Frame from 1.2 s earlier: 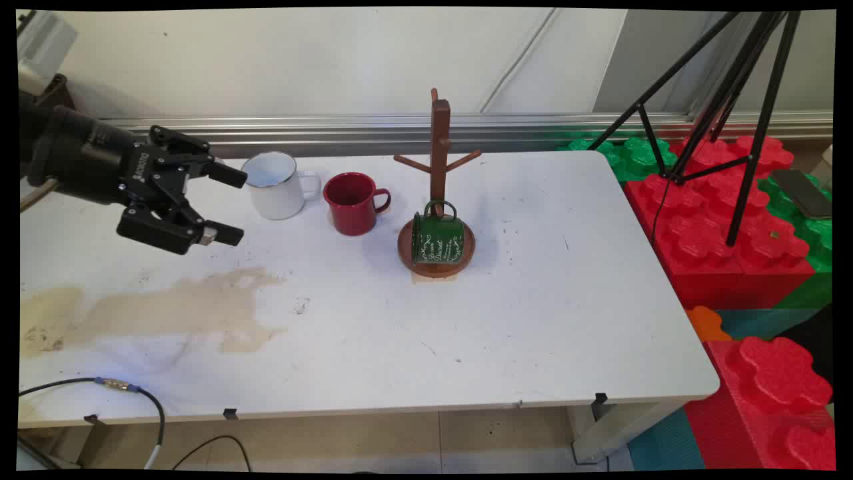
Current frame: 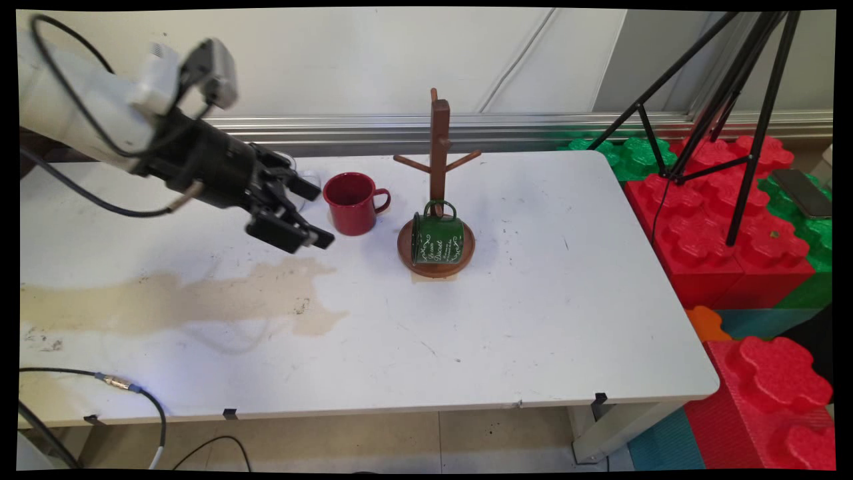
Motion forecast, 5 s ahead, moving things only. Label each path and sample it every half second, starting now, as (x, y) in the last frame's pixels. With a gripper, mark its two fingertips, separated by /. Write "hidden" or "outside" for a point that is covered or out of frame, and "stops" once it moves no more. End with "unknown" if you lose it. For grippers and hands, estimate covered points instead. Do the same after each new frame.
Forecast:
black two-finger gripper: (319, 193)/(332, 241) (344, 213)/(365, 257) (367, 221)/(391, 263) (388, 227)/(414, 265) (407, 234)/(432, 268) (424, 238)/(451, 268) (432, 243)/(449, 262) (438, 249)/(443, 255) (432, 245)/(436, 250) (425, 249)/(429, 254) (418, 255)/(422, 260)

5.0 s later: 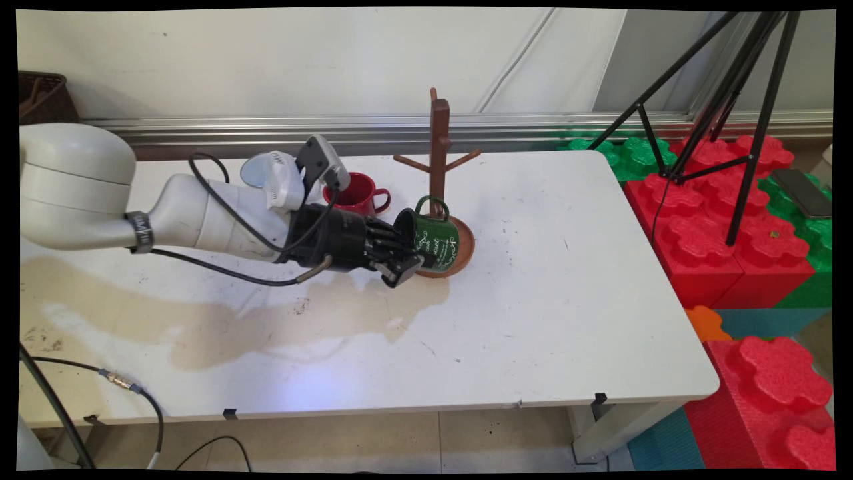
green patterned mug: (429, 240) (430, 243) (413, 251) (380, 249) (345, 236) (311, 225) (289, 233) (279, 244) (279, 257) (281, 264) (283, 270)
black two-finger gripper: (418, 255)/(422, 260) (416, 258)/(420, 265) (396, 269)/(399, 275) (360, 267)/(362, 274) (326, 254)/(327, 260) (296, 245)/(297, 252) (276, 251)/(277, 257) (269, 259)/(270, 265) (270, 267)/(272, 272) (274, 274)/(274, 279) (277, 279)/(277, 284)

